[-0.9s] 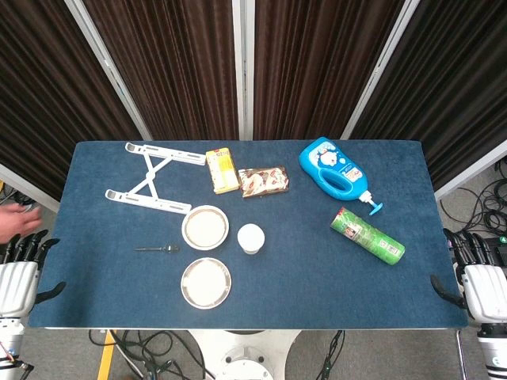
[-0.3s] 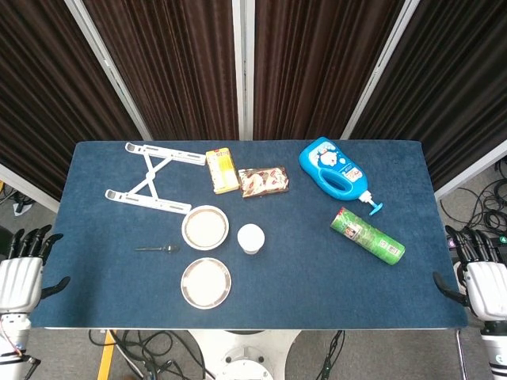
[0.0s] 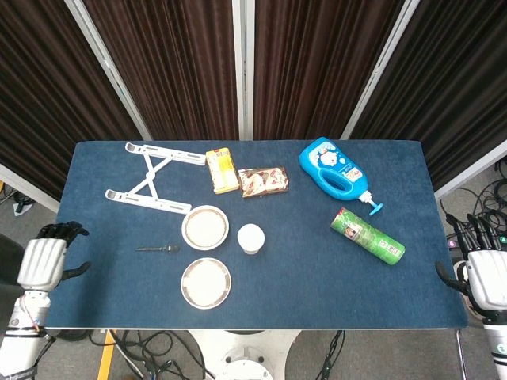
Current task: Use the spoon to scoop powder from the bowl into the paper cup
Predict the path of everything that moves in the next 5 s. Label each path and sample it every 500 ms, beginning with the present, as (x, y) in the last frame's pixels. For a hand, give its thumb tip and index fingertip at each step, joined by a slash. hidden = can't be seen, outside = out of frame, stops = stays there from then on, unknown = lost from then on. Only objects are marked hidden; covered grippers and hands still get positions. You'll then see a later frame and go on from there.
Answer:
small metal spoon: (159, 249) (159, 249) (159, 249) (159, 249) (159, 249) (158, 249) (158, 246) (164, 226) (176, 216) (185, 220) (190, 223)
left robot hand: (90, 264)/(88, 234) (139, 253)/(141, 234) (147, 256)/(147, 243) (145, 254)/(146, 244) (144, 253)/(145, 245) (143, 252)/(144, 244) (143, 249)/(144, 241) (150, 226)/(151, 219) (166, 215)/(169, 207) (177, 217)/(182, 212) (177, 220)/(181, 213)
right robot hand: (437, 263)/(447, 215) (439, 261)/(448, 213) (441, 264)/(452, 217) (441, 265)/(452, 218) (441, 266)/(452, 219) (442, 267)/(454, 219) (445, 267)/(457, 219) (450, 262)/(463, 214) (452, 263)/(464, 217) (453, 264)/(467, 218) (455, 266)/(468, 219)

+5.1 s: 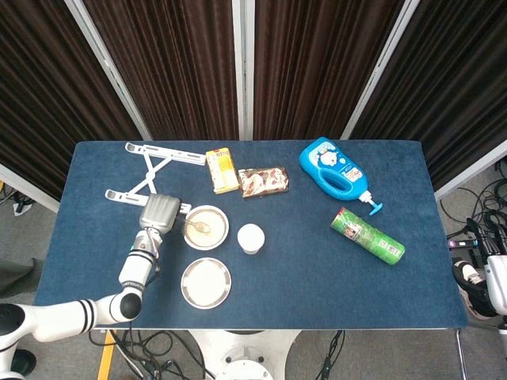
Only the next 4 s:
small metal spoon: (191, 223) (189, 214) (212, 217) (226, 220) (235, 224) (241, 229) (239, 227) (219, 256) (195, 270)
left robot hand: (177, 220)/(180, 213) (173, 215)/(175, 208) (198, 215)/(202, 209) (216, 218)/(221, 213) (227, 220)/(234, 216) (231, 219)/(239, 218) (228, 220)/(235, 217) (205, 249)/(209, 241) (192, 270)/(196, 263)
right robot hand: (455, 266)/(468, 219) (452, 265)/(465, 218) (457, 262)/(470, 212) (458, 263)/(473, 212) (459, 265)/(476, 213) (459, 267)/(478, 215) (460, 268)/(480, 217) (459, 264)/(471, 215) (455, 264)/(469, 216)

